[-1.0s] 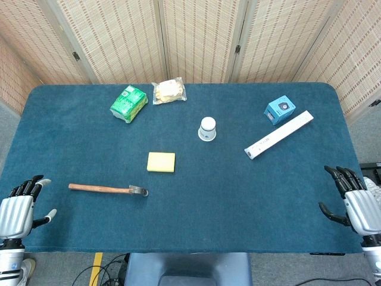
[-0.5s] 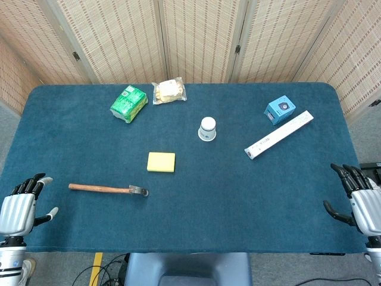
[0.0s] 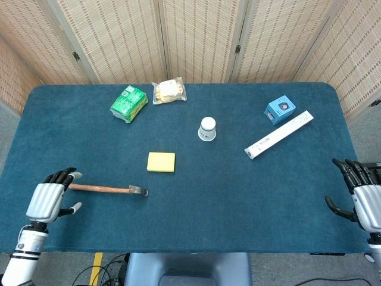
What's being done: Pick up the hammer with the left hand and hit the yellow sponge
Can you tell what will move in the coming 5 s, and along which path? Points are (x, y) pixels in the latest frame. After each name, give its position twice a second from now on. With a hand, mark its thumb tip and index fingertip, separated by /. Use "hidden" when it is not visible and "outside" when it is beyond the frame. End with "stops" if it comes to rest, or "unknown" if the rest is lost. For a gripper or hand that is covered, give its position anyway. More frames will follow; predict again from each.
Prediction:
wooden-handled hammer: (110, 189) (110, 189) (110, 189) (110, 189) (110, 189) (110, 189) (106, 188) (104, 181) (119, 169) (126, 164) (121, 163)
left robot hand: (80, 204)/(81, 175) (105, 202)/(111, 175) (115, 200)/(120, 179) (115, 196)/(120, 183) (114, 195)/(120, 186) (114, 194)/(118, 188) (114, 191)/(117, 182) (114, 185)/(117, 177) (126, 173)/(130, 166) (133, 168)/(138, 162) (127, 166)/(131, 166)
right robot hand: (326, 196)/(333, 160) (327, 198)/(334, 161) (328, 198)/(335, 162) (327, 198)/(334, 161) (326, 199)/(333, 162) (326, 199)/(332, 163) (326, 199)/(333, 163) (325, 199)/(332, 163) (326, 200)/(332, 163) (328, 200)/(335, 166) (331, 200)/(337, 166)

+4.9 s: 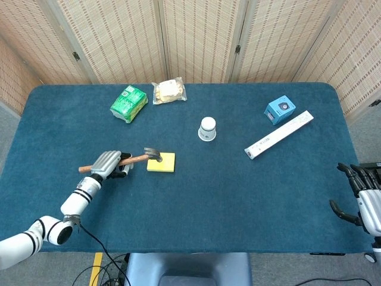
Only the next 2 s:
wooden-handled hammer: (122, 163) (115, 166) (116, 166) (119, 168) (116, 171)
left robot hand: (129, 166)/(132, 165) (121, 169)/(126, 169) (123, 169)/(127, 170) (125, 171)/(129, 172) (122, 174)/(126, 176)

